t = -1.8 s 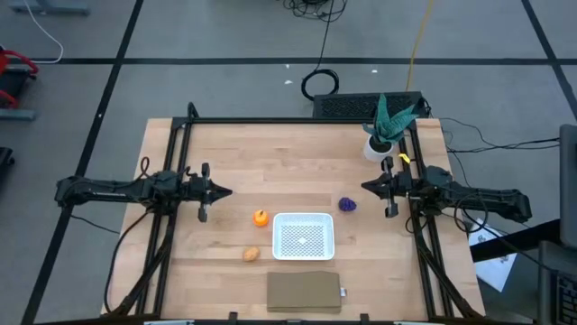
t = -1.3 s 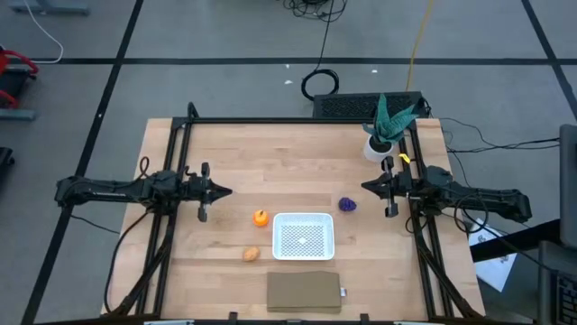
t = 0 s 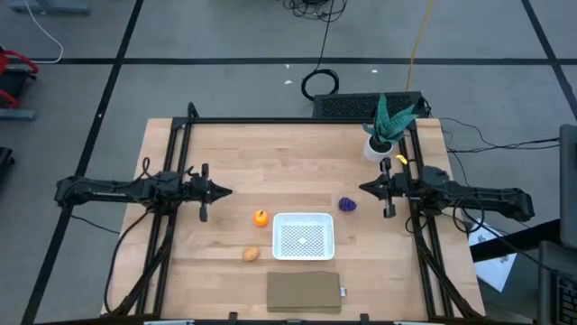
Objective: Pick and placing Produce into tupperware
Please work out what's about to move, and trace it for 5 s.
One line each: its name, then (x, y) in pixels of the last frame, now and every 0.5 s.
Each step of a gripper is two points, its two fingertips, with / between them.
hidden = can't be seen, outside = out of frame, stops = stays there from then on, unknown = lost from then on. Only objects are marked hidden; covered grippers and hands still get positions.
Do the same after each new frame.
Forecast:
robot's right gripper: (358, 188)/(358, 188) (357, 183)/(357, 183) (350, 176)/(350, 176) (339, 168)/(339, 168) (345, 167)/(345, 167) (346, 169)/(346, 169) (356, 177)/(356, 177) (356, 179)/(358, 170) (351, 183)/(355, 167) (341, 193)/(343, 177) (347, 202)/(347, 186)

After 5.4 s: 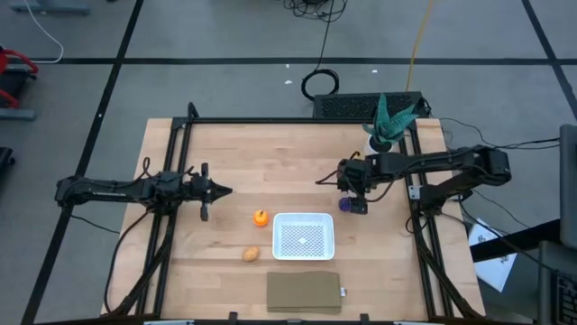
purple toy grapes: (347, 205) (347, 205) (347, 205) (346, 204) (344, 200) (340, 196) (339, 192) (339, 193) (338, 194) (331, 201) (324, 208)
robot's right gripper: (347, 201)/(348, 186) (342, 207)/(343, 193) (344, 211)/(346, 197) (344, 211)/(344, 198) (343, 207)/(344, 198) (340, 203)/(340, 193) (340, 199)/(340, 189) (340, 195)/(340, 184) (342, 198)/(341, 187) (334, 209)/(333, 197) (326, 215)/(324, 203)

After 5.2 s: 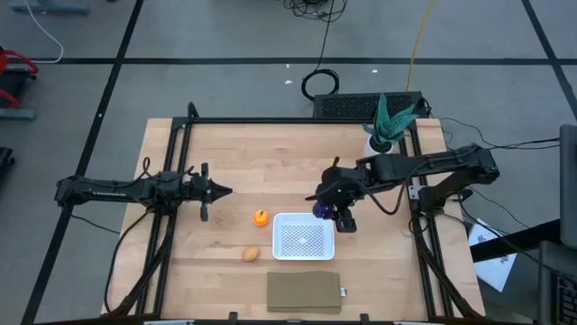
purple toy grapes: (321, 210) (319, 217) (314, 220) (315, 222) (312, 226) (309, 230) hidden hidden hidden hidden hidden
robot's right gripper: (324, 217)/(322, 206) (323, 224)/(321, 212) (317, 227)/(315, 216) (318, 228)/(315, 216) (317, 231)/(314, 219) (315, 237)/(312, 226) (314, 238)/(309, 227) (311, 239)/(305, 229) (313, 236)/(309, 226) stops

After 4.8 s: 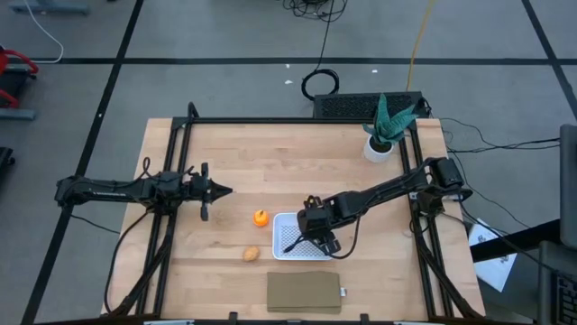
robot's right gripper: (314, 237)/(310, 227) (315, 238)/(310, 228) (315, 238)/(310, 228) (315, 239)/(310, 226) (314, 238)/(309, 224) (311, 235)/(306, 220) (295, 214)/(295, 214) (296, 194)/(296, 194) (299, 195)/(299, 195) (300, 198)/(300, 198) (299, 206)/(299, 206)

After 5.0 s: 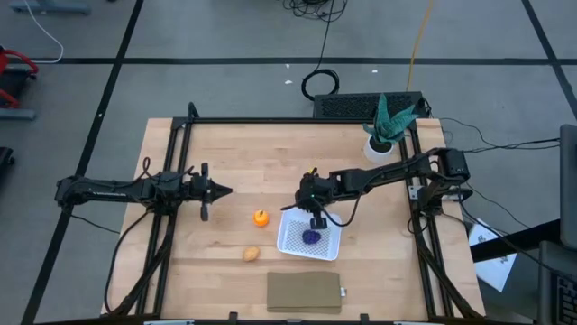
robot's right gripper: (299, 206)/(299, 206) (299, 209)/(299, 209) (300, 212)/(300, 212) (306, 211)/(306, 211) (328, 231)/(328, 231) (330, 230)/(330, 230) (328, 223)/(328, 223) (328, 223)/(328, 223) (321, 206)/(321, 206) (326, 203)/(326, 203) (340, 207)/(340, 207)

